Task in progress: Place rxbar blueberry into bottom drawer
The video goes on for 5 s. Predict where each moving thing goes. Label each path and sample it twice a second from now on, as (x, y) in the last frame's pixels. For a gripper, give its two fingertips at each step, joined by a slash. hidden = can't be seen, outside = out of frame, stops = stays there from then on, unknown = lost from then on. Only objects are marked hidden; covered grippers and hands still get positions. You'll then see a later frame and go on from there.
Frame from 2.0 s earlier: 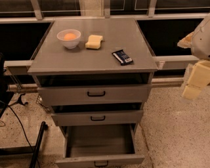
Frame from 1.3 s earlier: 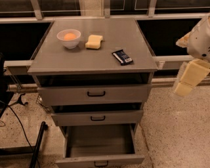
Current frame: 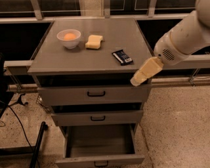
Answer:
robot gripper with yellow fingers: (134, 83)/(159, 47) (124, 75)/(152, 45) (118, 69)/(147, 43) (113, 66)/(145, 42) (109, 62)/(142, 41) (111, 62)/(142, 41) (111, 62)/(141, 42) (109, 62)/(140, 43) (107, 61)/(140, 44) (106, 62)/(139, 45) (104, 62)/(139, 46)

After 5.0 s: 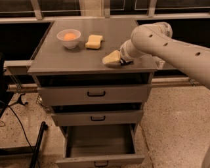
dark blue rxbar blueberry: (122, 57) (122, 57) (122, 57) (122, 57) (125, 57) (125, 57) (125, 57) (126, 52) (127, 49) (129, 43) (128, 43)
robot gripper with yellow fingers: (104, 62)/(139, 46) (107, 62)/(138, 48) (109, 62)/(136, 49) (110, 61)/(134, 50) (119, 59)/(129, 55) (119, 59)/(129, 55) (119, 59)/(129, 55) (120, 54)/(129, 50) (122, 50)/(129, 46) (123, 45)/(130, 40) (122, 45)/(129, 40)

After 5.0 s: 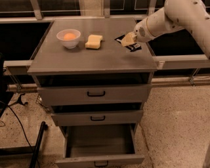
dark blue rxbar blueberry: (128, 43) (130, 45) (133, 47) (131, 50) (131, 55) (129, 66) (128, 78) (127, 84) (124, 95) (121, 102) (118, 108)
robot gripper with yellow fingers: (122, 45)/(129, 40) (125, 47)/(130, 42) (128, 50)/(132, 43) (127, 52)/(131, 45) (127, 57)/(130, 49) (126, 69)/(128, 60) (125, 81)/(126, 71) (123, 88)/(125, 78) (122, 100)/(122, 89) (119, 109)/(119, 96) (116, 114)/(115, 102)

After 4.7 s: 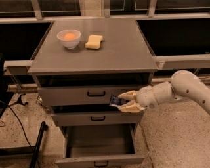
dark blue rxbar blueberry: (121, 102) (117, 111) (112, 123) (111, 124) (109, 129) (106, 137) (104, 143) (103, 146) (105, 146) (105, 145) (105, 142)
robot gripper with yellow fingers: (119, 109)/(118, 96) (114, 117)/(114, 105) (110, 129)/(109, 116) (109, 130)/(108, 118) (107, 135)/(106, 123) (105, 142)/(104, 131) (103, 148)/(102, 137) (103, 151)/(101, 140) (103, 151)/(102, 140) (104, 150)/(103, 139) (103, 148)/(102, 136)

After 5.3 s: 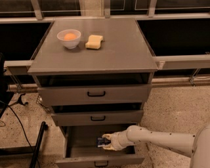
dark blue rxbar blueberry: (105, 142) (105, 140) (104, 140) (105, 140) (105, 142) (106, 143) (106, 145) (106, 145) stops
robot gripper with yellow fingers: (103, 147)/(102, 136) (103, 146)/(102, 135) (103, 145)/(102, 135) (103, 146)/(103, 136) (104, 148)/(103, 137) (104, 149)/(104, 139) (105, 150)/(104, 140) (104, 150)/(104, 141) stops

